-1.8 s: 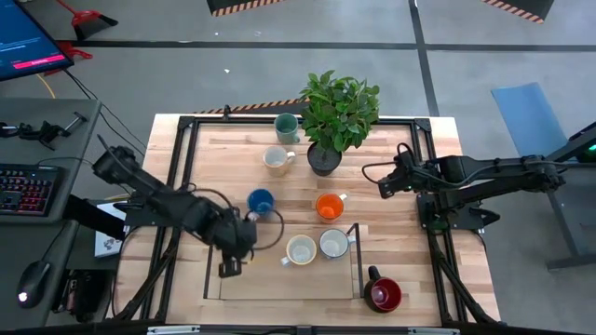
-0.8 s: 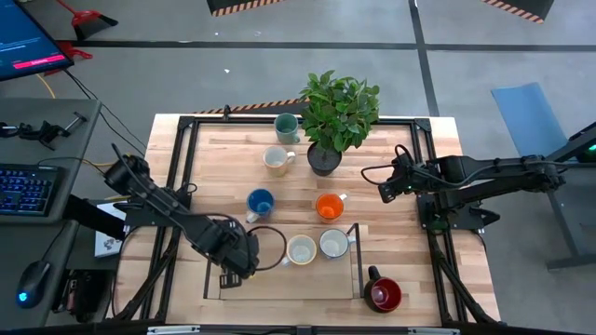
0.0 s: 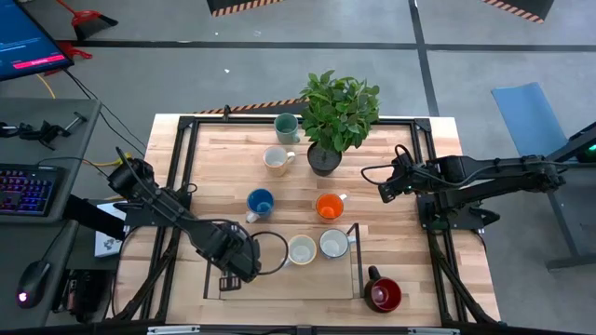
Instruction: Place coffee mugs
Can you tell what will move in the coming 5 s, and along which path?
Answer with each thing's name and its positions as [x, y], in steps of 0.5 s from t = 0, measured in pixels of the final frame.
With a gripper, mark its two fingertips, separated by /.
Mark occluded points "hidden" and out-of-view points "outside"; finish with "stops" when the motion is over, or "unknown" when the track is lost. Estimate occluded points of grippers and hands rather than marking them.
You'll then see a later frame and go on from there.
robot's left gripper: [235, 260]/[235, 261] [233, 259]/[233, 264] [234, 250]/[233, 255] [256, 190]/[256, 196] [267, 146]/[269, 151] [280, 130]/[283, 134] [284, 115]/[289, 119] [277, 116]/[283, 120] [277, 122]/[282, 125] [274, 115]/[280, 119] [270, 118]/[276, 121]

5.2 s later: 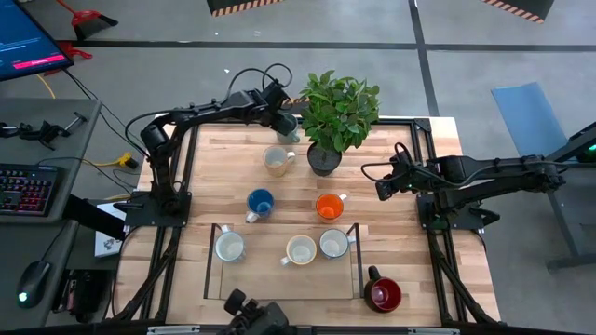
green mug: [287, 128] [288, 130] [290, 131] [290, 134] [290, 137] [289, 130] [285, 125] [275, 162] [268, 213] [260, 248] [251, 276]
robot's left gripper: [272, 119]/[277, 122] [275, 123]/[281, 127] [277, 126]/[283, 129] [276, 128]/[280, 130] [280, 128]/[280, 128] [280, 122]/[280, 122] [272, 113]/[272, 113] [262, 146]/[262, 146] [258, 199]/[258, 199] [256, 237]/[256, 237] [245, 268]/[245, 268]
robot's right gripper: [378, 181]/[383, 179] [378, 183]/[382, 180] [378, 184]/[382, 181] [378, 186]/[382, 183] [377, 186]/[382, 183] [377, 187]/[382, 184] [377, 187]/[382, 185] [377, 188]/[382, 185] [377, 192]/[381, 189] stops

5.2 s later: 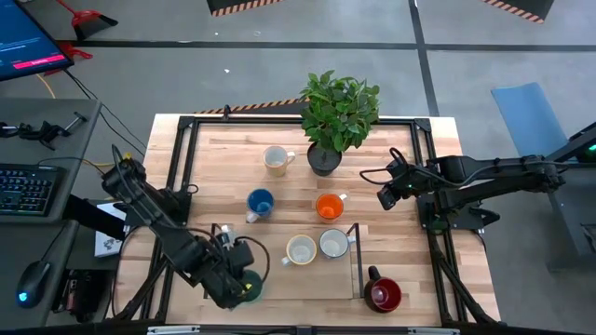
robot's left gripper: [244, 271]/[244, 271] [240, 270]/[240, 270] [237, 269]/[237, 270] [234, 270]/[234, 271] [231, 269]/[231, 271] [230, 271]/[230, 272] [230, 271]/[231, 272] [226, 270]/[229, 277] [223, 268]/[226, 275] [255, 232]/[258, 239] [266, 193]/[268, 201]

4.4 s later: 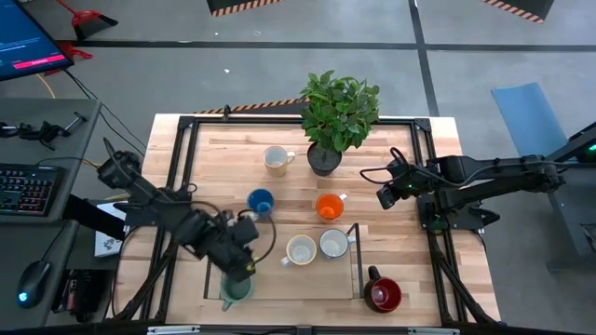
black mug with red interior: [382, 292] [382, 292] [382, 292] [382, 292] [381, 295] [379, 297] [372, 293] [348, 273] [324, 253] [290, 237] [269, 236]
robot's left gripper: [250, 242]/[253, 250] [266, 198]/[268, 205] [254, 184]/[256, 192] [252, 185]/[255, 192] [249, 185]/[252, 192] [248, 190]/[251, 197] [234, 196]/[237, 203] [204, 221]/[205, 229] [188, 238]/[189, 246] [196, 232]/[197, 240] [196, 232]/[198, 240]
robot's right gripper: [377, 194]/[381, 191] [377, 193]/[381, 190] [386, 229]/[388, 226] [390, 274]/[392, 270] [385, 283]/[388, 277] [382, 289]/[384, 284] [387, 282]/[387, 282] [402, 245]/[402, 245] [352, 227]/[352, 227] [289, 213]/[289, 213] [271, 213]/[271, 213]

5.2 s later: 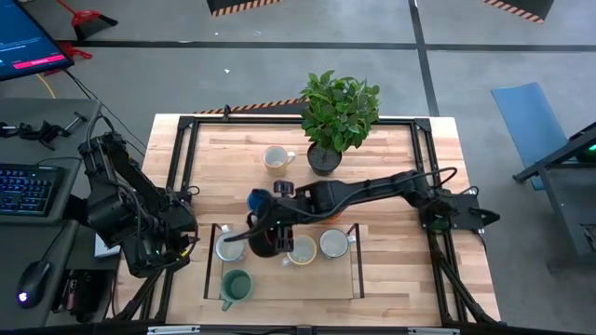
robot's right gripper: [268, 219]/[268, 219] [265, 222]/[265, 222] [263, 228]/[263, 228] [265, 231]/[265, 231] [268, 233]/[268, 233] [270, 232]/[270, 232] [270, 234]/[270, 234] [272, 233]/[272, 233] stops

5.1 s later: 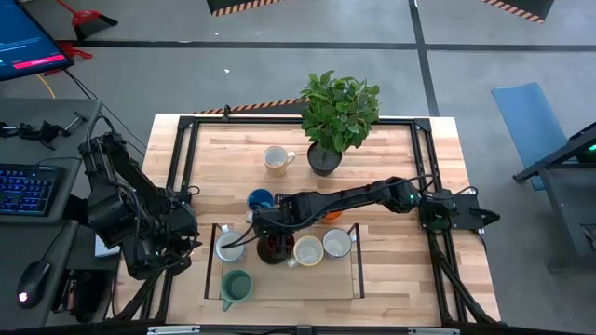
robot's left gripper: [200, 236]/[201, 243] [200, 236]/[201, 243] [200, 236]/[201, 243] [200, 236]/[201, 244] [200, 236]/[201, 244] [200, 236]/[202, 244] [200, 236]/[201, 244] [225, 184]/[229, 192] [246, 128]/[251, 135] [275, 133]/[278, 140] [272, 142]/[275, 147]
robot's right gripper: [275, 231]/[275, 231] [274, 233]/[274, 233] [274, 232]/[274, 232] [272, 234]/[272, 229] [271, 234]/[271, 230] [270, 233]/[270, 228] [275, 224]/[275, 219] [337, 212]/[337, 206] [375, 203]/[377, 198] [383, 209]/[385, 205] [384, 211]/[386, 207]

